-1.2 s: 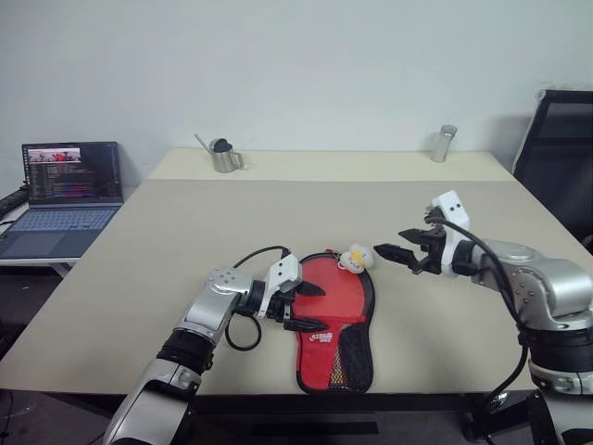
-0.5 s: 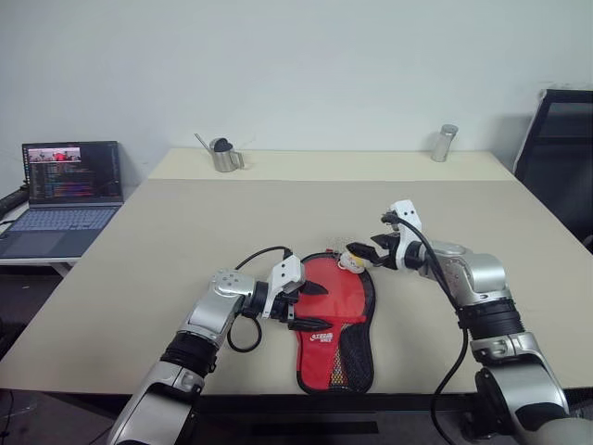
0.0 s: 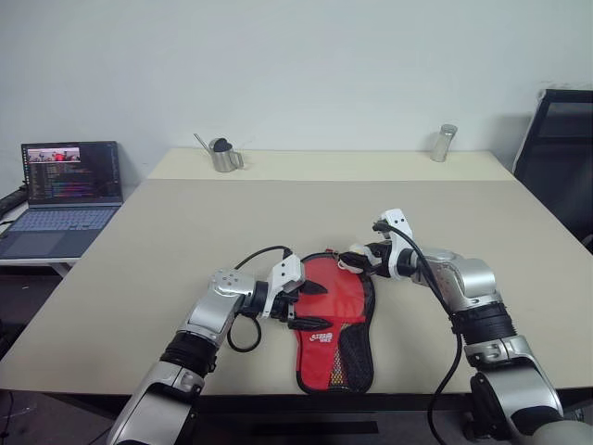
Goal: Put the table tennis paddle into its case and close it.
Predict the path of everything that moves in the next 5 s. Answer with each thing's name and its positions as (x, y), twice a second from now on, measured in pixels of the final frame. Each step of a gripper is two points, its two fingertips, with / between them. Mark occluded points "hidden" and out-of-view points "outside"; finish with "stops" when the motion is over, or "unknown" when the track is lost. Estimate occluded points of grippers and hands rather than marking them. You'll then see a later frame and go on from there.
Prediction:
white plush zipper charm: (356, 259) (355, 260) (359, 256) (369, 233) (375, 233) (393, 251) (421, 280) (439, 325) (440, 410) (422, 441) (390, 438)
red and black paddle case: (335, 321) (335, 321) (333, 321) (333, 321) (333, 321) (338, 322) (348, 324) (359, 326) stops
left gripper: (334, 324)/(329, 291) (334, 320)/(328, 287) (334, 313)/(327, 282) (334, 314)/(327, 282) (333, 314)/(327, 282) (335, 312)/(329, 281) (348, 312)/(342, 283) (359, 317)/(354, 286) (369, 324)/(364, 291) stops
right gripper: (338, 256)/(362, 247) (346, 258)/(357, 252) (352, 253)/(360, 249) (361, 232)/(369, 228) (368, 232)/(375, 228) (385, 248)/(392, 246) (412, 275)/(420, 273) (429, 322)/(437, 319) (429, 409)/(439, 400) (413, 443)/(423, 440) (408, 443)/(410, 399)

